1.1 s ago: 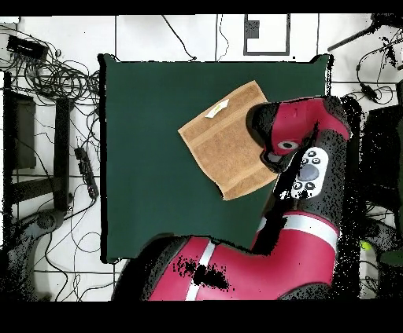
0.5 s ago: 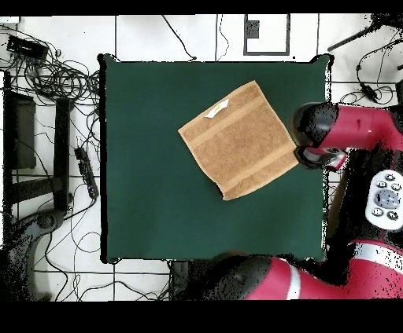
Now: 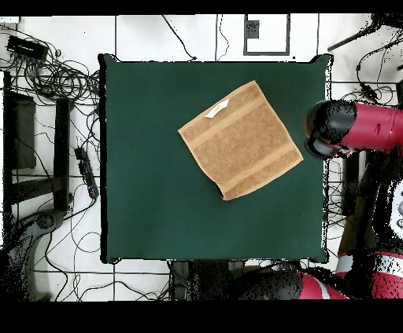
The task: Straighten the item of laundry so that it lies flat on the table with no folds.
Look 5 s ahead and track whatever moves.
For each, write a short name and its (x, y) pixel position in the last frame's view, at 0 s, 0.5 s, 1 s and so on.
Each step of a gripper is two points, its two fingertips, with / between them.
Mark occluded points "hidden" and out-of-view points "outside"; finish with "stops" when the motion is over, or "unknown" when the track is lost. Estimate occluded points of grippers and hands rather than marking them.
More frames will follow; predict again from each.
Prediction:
tan towel: (240, 141) (240, 141) (240, 141) (240, 141) (240, 141) (240, 141) (240, 141) (240, 141) (240, 141) (240, 139) (242, 133)
gripper: (334, 146)/(334, 146) (313, 128)/(313, 128) (293, 116)/(293, 116) (280, 107)/(280, 107) (275, 98)/(275, 98) (275, 95)/(275, 95) (264, 94)/(264, 94) (254, 97)/(254, 97) (253, 97)/(253, 97) (251, 100)/(251, 100) (251, 87)/(251, 87)

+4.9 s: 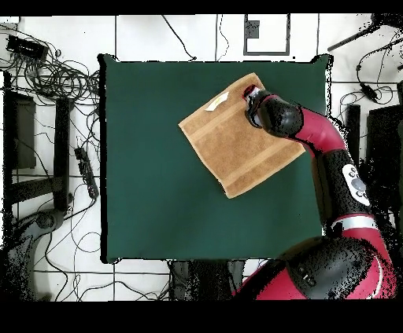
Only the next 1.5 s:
tan towel: (241, 135) (243, 126) stops
gripper: (251, 91)/(251, 91) (252, 80)/(252, 80) (251, 84)/(251, 84) (252, 130)/(252, 130)

